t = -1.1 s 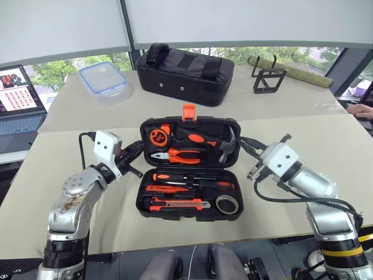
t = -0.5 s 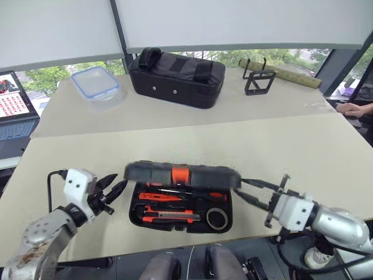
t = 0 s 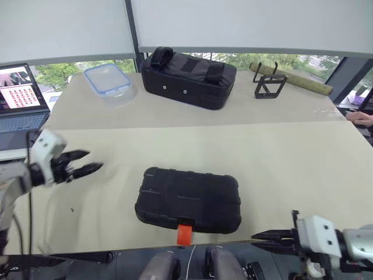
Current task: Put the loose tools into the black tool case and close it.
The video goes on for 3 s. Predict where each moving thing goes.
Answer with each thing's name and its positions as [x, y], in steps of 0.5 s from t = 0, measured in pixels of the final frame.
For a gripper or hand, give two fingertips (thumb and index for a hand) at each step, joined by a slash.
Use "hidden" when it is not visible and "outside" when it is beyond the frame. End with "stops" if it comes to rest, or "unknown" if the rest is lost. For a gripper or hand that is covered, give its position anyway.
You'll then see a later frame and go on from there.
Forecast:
black tool case with orange latch: [188, 200] [184, 202] [186, 183] [185, 183] [188, 183] [189, 184] [185, 181]
left gripper: [90, 152]/[104, 164] [161, 160]/[161, 162] [161, 172]/[160, 176] [192, 174]/[191, 177] [197, 177]/[195, 180] [197, 177]/[195, 179] [198, 172]/[196, 176]
right gripper: [251, 237]/[251, 243] [220, 236]/[220, 238] [233, 172]/[233, 175] [236, 188]/[236, 190] [222, 199]/[222, 201] [212, 201]/[212, 204] [209, 194]/[209, 197]
human hand: [354, 122]/[347, 118] [346, 113]/[339, 108] [352, 116]/[344, 111] [349, 115]/[342, 111] [353, 119]/[345, 115] [352, 121]/[345, 117] [347, 119]/[341, 115]

